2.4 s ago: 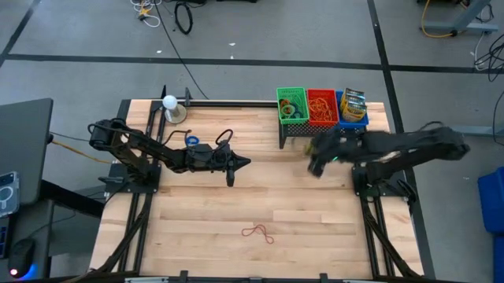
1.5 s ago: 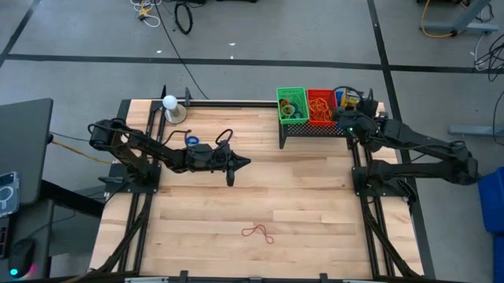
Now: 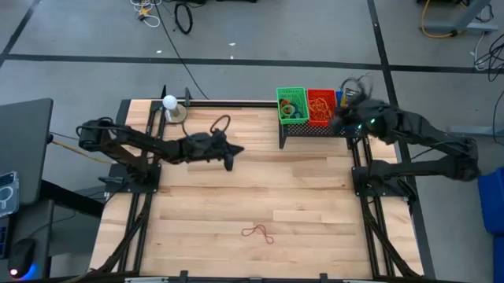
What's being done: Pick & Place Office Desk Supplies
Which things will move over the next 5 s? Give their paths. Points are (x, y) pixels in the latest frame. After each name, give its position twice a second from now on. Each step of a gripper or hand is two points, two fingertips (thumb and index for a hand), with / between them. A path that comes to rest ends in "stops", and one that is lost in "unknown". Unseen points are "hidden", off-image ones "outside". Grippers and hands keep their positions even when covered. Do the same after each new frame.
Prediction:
red rubber band: (258, 233) (258, 233) (258, 233) (258, 233) (259, 232) (259, 232) (265, 204) hidden (323, 112) stops
robot's left gripper: (245, 151)/(245, 151) (228, 145)/(228, 145) (236, 162)/(236, 162) (244, 188)/(244, 189) (235, 191)/(235, 191) (234, 186)/(234, 186) (234, 179)/(235, 180) (235, 162)/(235, 163) (244, 145)/(244, 145) (223, 143)/(223, 143) (194, 143)/(198, 144)
robot's right gripper: (335, 104)/(336, 103) (295, 158)/(295, 158) (275, 213)/(276, 210) (263, 234)/(264, 224) (260, 232)/(261, 223) (262, 228)/(262, 227) (271, 205)/(271, 205) (311, 116)/(311, 116) (327, 100)/(327, 100) (325, 93)/(334, 90) (306, 102)/(306, 102)

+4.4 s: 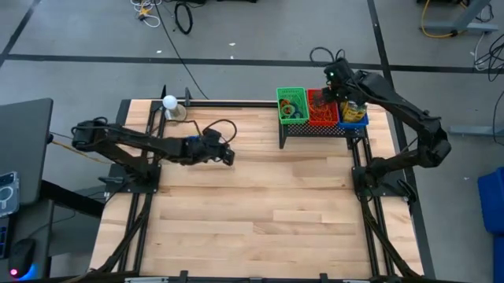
blue hair tie: (192, 141) hidden (192, 141) hidden hidden (211, 139) (231, 147) (249, 158) (263, 169) (266, 166) (280, 145)
robot's left gripper: (231, 145)/(231, 145) (196, 143)/(198, 143) (192, 134)/(197, 137) (190, 135)/(194, 139) (191, 138)/(192, 140) (207, 135)/(207, 135) (227, 142)/(227, 142) (239, 160)/(239, 160) (260, 163)/(260, 163) (262, 162)/(262, 164) (253, 142)/(254, 148)
robot's right gripper: (326, 96)/(333, 94) (310, 98)/(311, 97) (296, 113)/(297, 113) (293, 112)/(294, 111) (293, 112)/(293, 111) (293, 114)/(293, 113) (284, 143)/(284, 143) (275, 170)/(276, 168) (267, 171)/(269, 167) (267, 168)/(268, 166) (279, 154)/(279, 154)

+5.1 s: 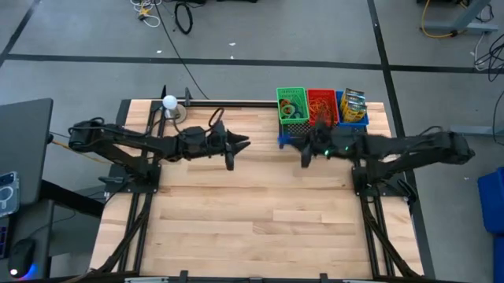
blue hair tie: (283, 140) hidden hidden hidden (298, 112) (298, 112) hidden hidden (297, 112) stops
robot's left gripper: (249, 138)/(251, 143) (237, 149)/(237, 149) (236, 150)/(236, 151) (236, 152)/(236, 153) (236, 155)/(236, 155) (236, 155)/(236, 155) (236, 156)/(237, 156) (236, 155)/(237, 156) (236, 155)/(236, 156) (235, 154)/(235, 154) (225, 143)/(225, 143)
robot's right gripper: (284, 145)/(285, 144) (300, 104)/(301, 104) (301, 109)/(305, 107) (303, 95)/(303, 95) (303, 95)/(303, 95) (298, 98)/(298, 98) (299, 104)/(299, 104) (304, 105)/(304, 105) (301, 100)/(301, 100) (293, 130)/(293, 130) (310, 142)/(311, 142)

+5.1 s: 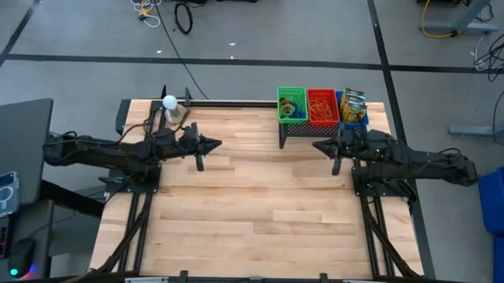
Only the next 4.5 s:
gloved hand: outside outside outside outside outside outside outside (2, 271)/(17, 258) (3, 262)/(18, 251) (5, 256)/(20, 247)
robot's left gripper: (223, 142)/(223, 142) (206, 140)/(206, 140) (196, 138)/(196, 138) (195, 138)/(195, 138) stops
robot's right gripper: (312, 144)/(312, 144) (321, 147)/(321, 147) (320, 145)/(320, 145) (321, 139)/(321, 139) stops

